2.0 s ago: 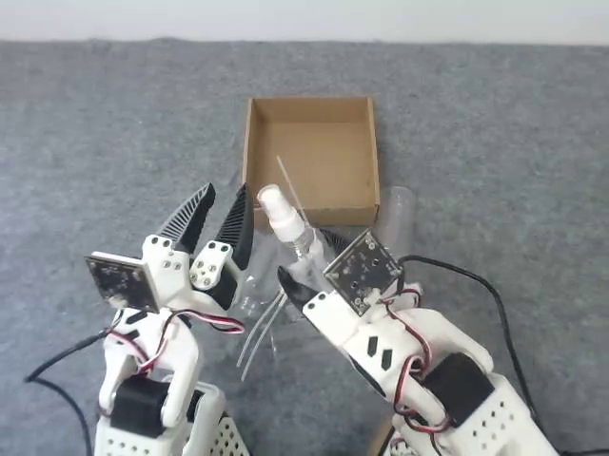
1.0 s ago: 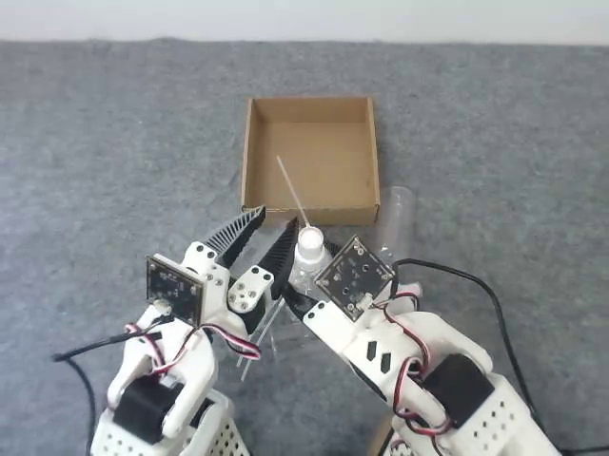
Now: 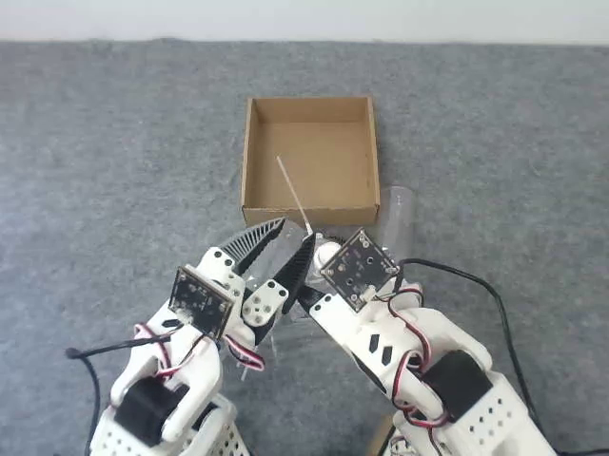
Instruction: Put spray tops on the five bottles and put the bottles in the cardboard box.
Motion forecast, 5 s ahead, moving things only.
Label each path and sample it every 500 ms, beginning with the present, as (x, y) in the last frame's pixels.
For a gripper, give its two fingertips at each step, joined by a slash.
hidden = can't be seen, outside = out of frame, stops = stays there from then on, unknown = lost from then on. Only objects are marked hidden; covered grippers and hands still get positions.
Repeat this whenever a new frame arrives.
clear bottle with white spray top: (324, 269) (324, 266) (332, 256) (331, 250) (322, 214) (314, 178) (303, 144) hidden hidden hidden hidden
left gripper: (285, 218)/(316, 233) (261, 214)/(294, 225) (193, 210)/(226, 212) (158, 231)/(192, 230) (158, 234)/(192, 232) (157, 237)/(192, 235) (157, 239)/(191, 237) (157, 239)/(191, 237) (150, 240)/(184, 237) stops
right gripper: (291, 280)/(329, 237) (293, 277)/(331, 236) (306, 264)/(346, 230) (305, 259)/(345, 226) (295, 222)/(337, 192) (286, 186)/(329, 158) (276, 155)/(320, 130) (274, 139)/(316, 117) (270, 128)/(311, 108) (263, 118)/(303, 99) (259, 124)/(298, 104)

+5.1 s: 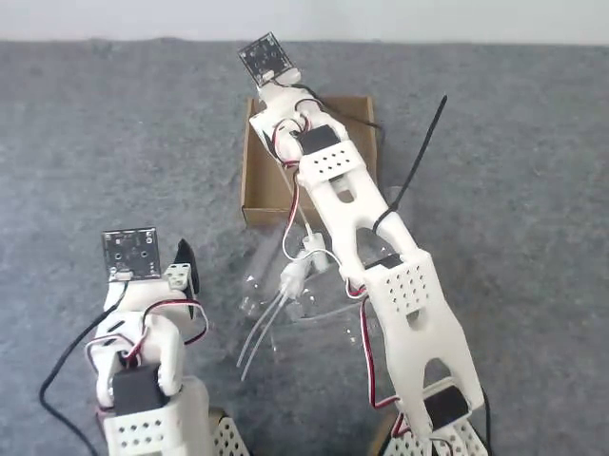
right gripper: (258, 125)/(297, 106) (256, 124)/(295, 105) (253, 123)/(293, 105) (251, 123)/(291, 104) (254, 121)/(294, 103) (258, 124)/(297, 108) (262, 129)/(305, 112) (263, 130)/(306, 113) (271, 145)/(315, 126) (282, 179)/(324, 156) (293, 228)/(326, 199)

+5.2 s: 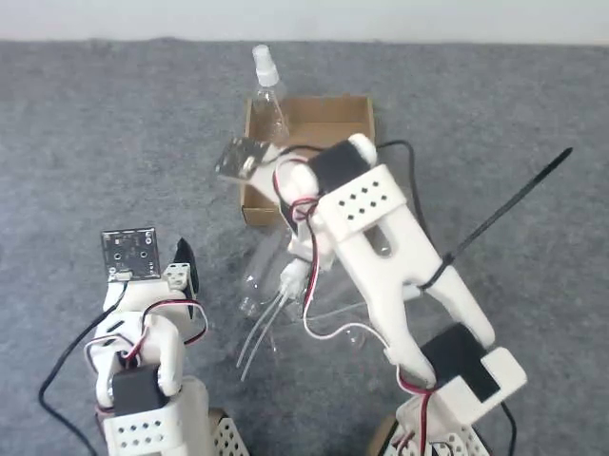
clear plastic bottle: (331, 288) hidden hidden hidden (334, 289) (341, 287) (354, 281) hidden hidden hidden hidden
clear plastic bottle: (324, 337) (324, 337) (324, 337) (327, 357) (335, 399) (340, 413) stops
white spray top with tube: (283, 291) (283, 291) (283, 291) (286, 292) (293, 289) hidden (316, 314) stops
left gripper: (148, 240)/(182, 237) (142, 239)/(176, 236) (132, 237)/(167, 234) stops
right gripper: (298, 248)/(327, 217) (307, 284)/(326, 246) (311, 306)/(321, 264) (319, 312)/(323, 272) (326, 304)/(324, 271) (332, 303)/(332, 270) (343, 297)/(350, 265) (387, 280)/(416, 256) (429, 267)/(465, 255) (433, 274)/(469, 263) (434, 280)/(468, 265)

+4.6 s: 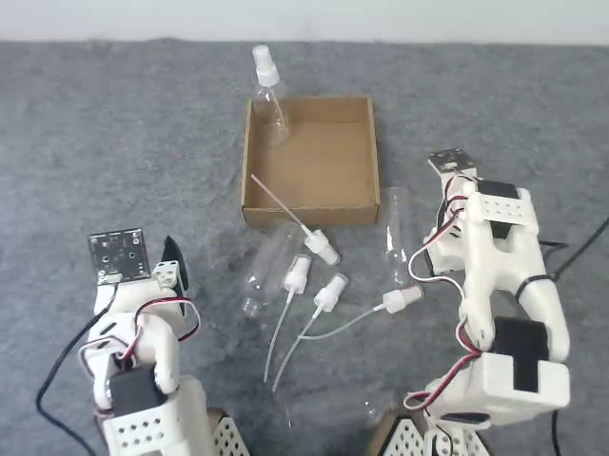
clear plastic bottle: hidden hidden hidden hidden hidden hidden hidden hidden (440, 269) (443, 266) (465, 258)
left gripper: (133, 238)/(168, 236) (133, 238)/(168, 236) (133, 238)/(168, 236) (133, 238)/(168, 236) (133, 238)/(168, 236) (133, 238)/(168, 236) (133, 238)/(168, 236) (133, 238)/(168, 236) (133, 238)/(168, 236) (136, 237)/(170, 234) (164, 229)/(198, 230)
right gripper: (433, 274)/(469, 263) (435, 282)/(468, 266) (437, 291)/(466, 269) (439, 290)/(469, 269) (441, 288)/(472, 268) (436, 280)/(467, 260) (430, 271)/(463, 252) (421, 268)/(459, 252) (411, 266)/(456, 253) (411, 252)/(461, 243) (435, 237)/(489, 237)

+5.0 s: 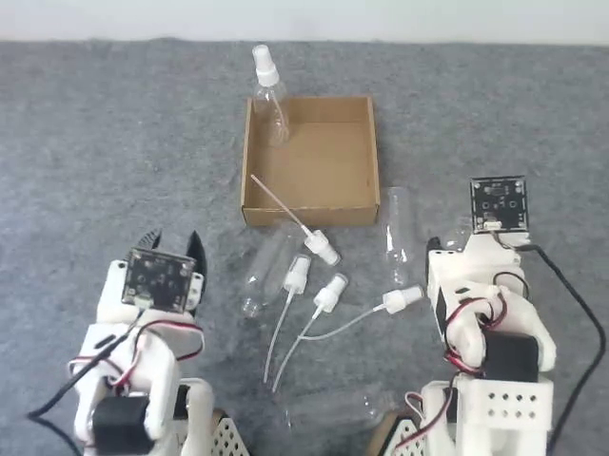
clear plastic bottle: (463, 258) (483, 255) (486, 253) (489, 252) (490, 252) (490, 253) (489, 254) (487, 254) (483, 254) (479, 256) (453, 260)
white spray top with tube: (317, 313) (317, 313) (317, 313) (317, 313) (317, 313) (316, 307) (315, 299) (306, 292) (293, 285) (281, 271) (266, 254)
left gripper: (160, 229)/(195, 230) (215, 225)/(245, 233) (254, 242)/(282, 253) (294, 258)/(319, 273) (315, 281)/(339, 296) (319, 280)/(339, 293) (322, 275)/(337, 286) (316, 265)/(330, 275) (305, 249)/(320, 259) (296, 231)/(315, 239) (273, 214)/(296, 222)
right gripper: (434, 237)/(487, 237) (457, 231)/(511, 237) (460, 231)/(513, 237) (462, 232)/(516, 238) (463, 232)/(517, 238) (463, 233)/(516, 239) (463, 234)/(516, 240) (459, 235)/(513, 240) (455, 234)/(509, 238) (452, 233)/(506, 236) (423, 238)/(477, 234)

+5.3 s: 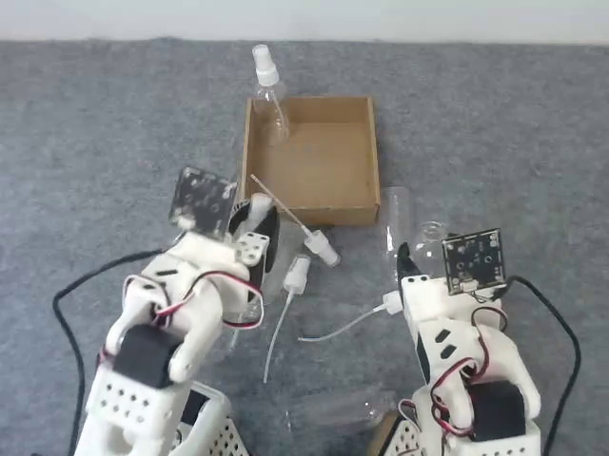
clear plastic bottle: (437, 263) (418, 267) (402, 269) (398, 262) (375, 259) (324, 279) (296, 294) (295, 294) (295, 294) (304, 286) (318, 274)
white spray top with tube: (249, 241) (236, 235) (223, 231) (210, 212) (202, 206) (195, 204) (199, 205) (209, 206) (219, 205) (237, 208) (276, 218)
left gripper: (248, 199)/(272, 204) (233, 198)/(259, 204) (208, 199)/(239, 202) (181, 180)/(219, 183) (166, 177)/(208, 178) (155, 180)/(199, 180) (161, 179)/(204, 179) (175, 178)/(216, 179) (191, 175)/(228, 178) (213, 178)/(246, 180) (258, 193)/(287, 199)
right gripper: (404, 242)/(457, 234) (384, 251)/(433, 237) (368, 256)/(413, 239) (364, 250)/(407, 233) (339, 249)/(379, 227) (288, 277)/(321, 243) (258, 297)/(286, 257) (257, 297)/(285, 257) (257, 296)/(285, 256) (266, 286)/(296, 248) (283, 275)/(314, 235)

